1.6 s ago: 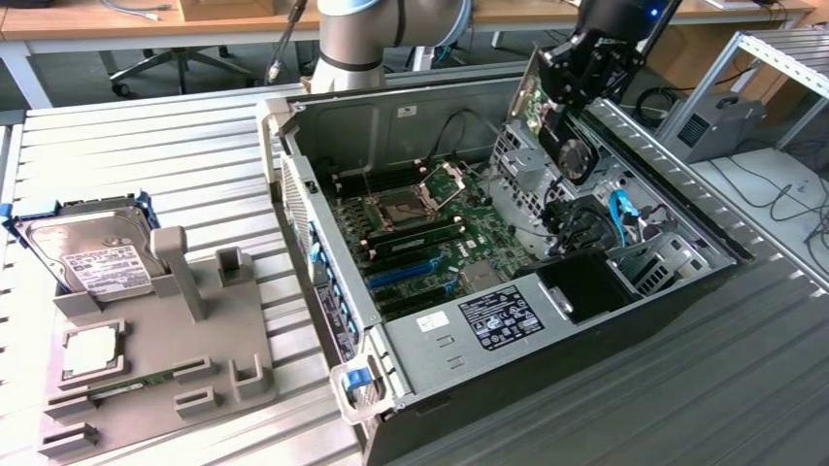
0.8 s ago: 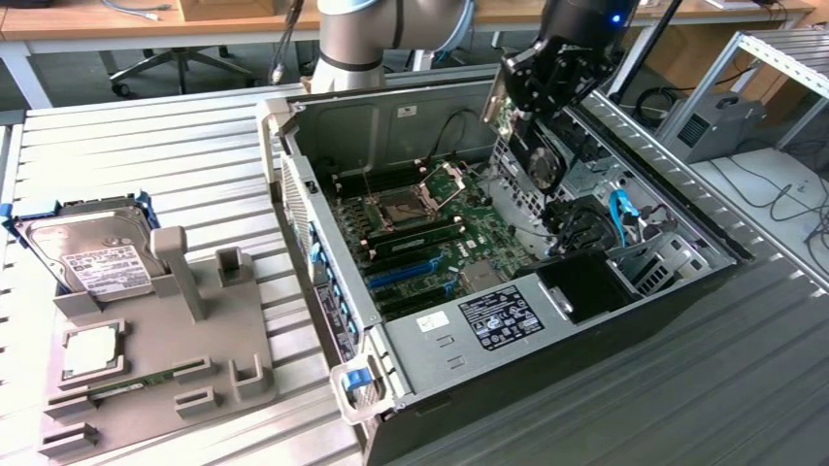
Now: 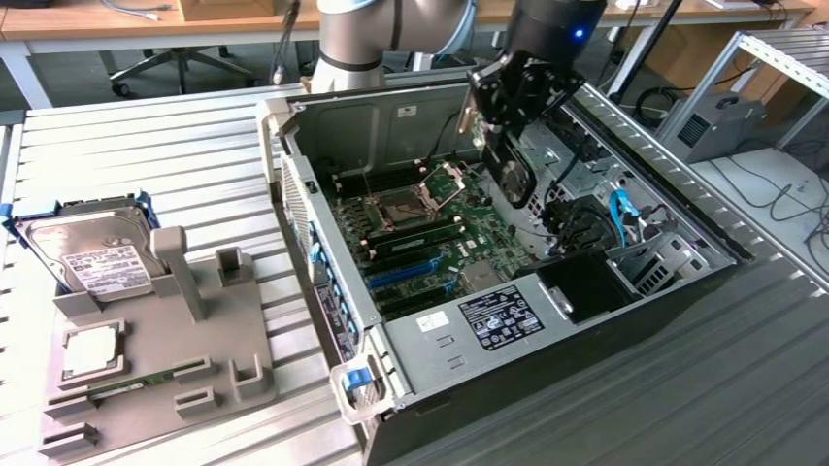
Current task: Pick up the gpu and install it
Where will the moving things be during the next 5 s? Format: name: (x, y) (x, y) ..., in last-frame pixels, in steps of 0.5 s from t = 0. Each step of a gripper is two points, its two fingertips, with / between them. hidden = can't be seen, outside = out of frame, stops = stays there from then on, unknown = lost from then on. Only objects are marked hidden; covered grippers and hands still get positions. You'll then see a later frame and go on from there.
graphics card with black fan: (497, 151) (482, 158) (470, 163) stops
black robot gripper: (492, 145)/(501, 142) (477, 151)/(486, 149) (465, 157)/(474, 154) stops

